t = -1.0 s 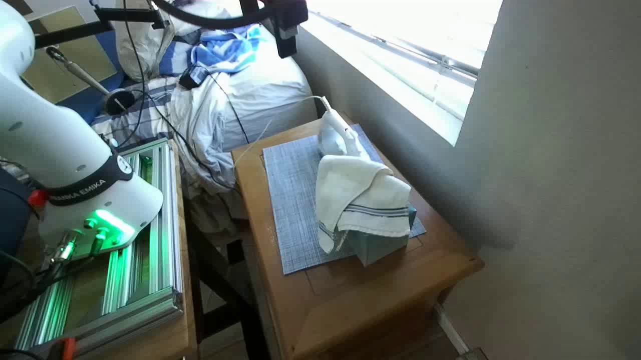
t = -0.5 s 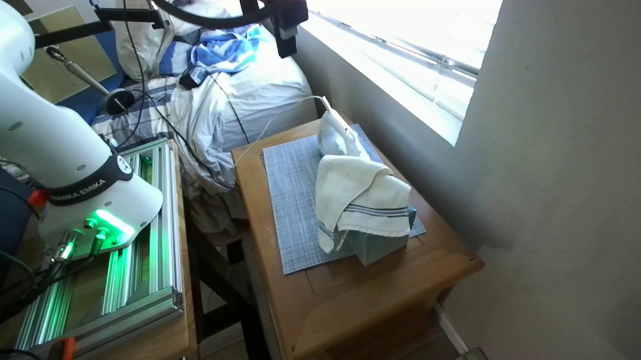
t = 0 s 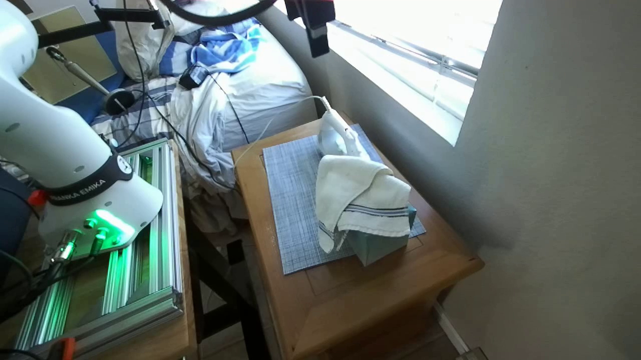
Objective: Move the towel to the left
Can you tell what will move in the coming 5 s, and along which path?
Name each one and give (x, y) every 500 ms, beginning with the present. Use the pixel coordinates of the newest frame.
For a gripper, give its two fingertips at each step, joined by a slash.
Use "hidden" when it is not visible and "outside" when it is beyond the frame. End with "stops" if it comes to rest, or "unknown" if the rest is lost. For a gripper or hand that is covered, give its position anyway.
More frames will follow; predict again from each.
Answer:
white towel with dark stripes: (359, 200) (359, 200) (359, 200) (359, 200) (359, 200) (362, 199) (366, 198) (369, 198) (369, 191) (348, 152) (292, 101)
teal tissue box: (378, 220) (378, 220) (378, 220) (378, 220) (378, 220) (380, 219) (382, 218) (386, 218) (390, 218) stops
gripper: (318, 54)/(297, 21) (342, 135)/(341, 99) (337, 151)/(343, 115) (320, 169)/(345, 140) (320, 176)/(353, 156) (351, 169)/(383, 147) (361, 179)/(383, 160) (379, 177)/(385, 170) (365, 172)/(368, 169) (352, 128)/(354, 124) (279, 63)/(280, 60)

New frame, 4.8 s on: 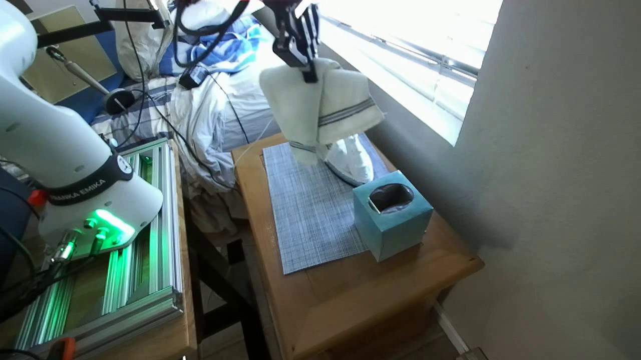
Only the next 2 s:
white towel with dark stripes: (316, 107) (261, 95) (261, 122) (266, 146) (283, 155)
gripper: (311, 80)/(313, 77) (258, 66)/(260, 63) (257, 100)/(259, 98) (264, 132)/(267, 131) (269, 136)/(283, 128)

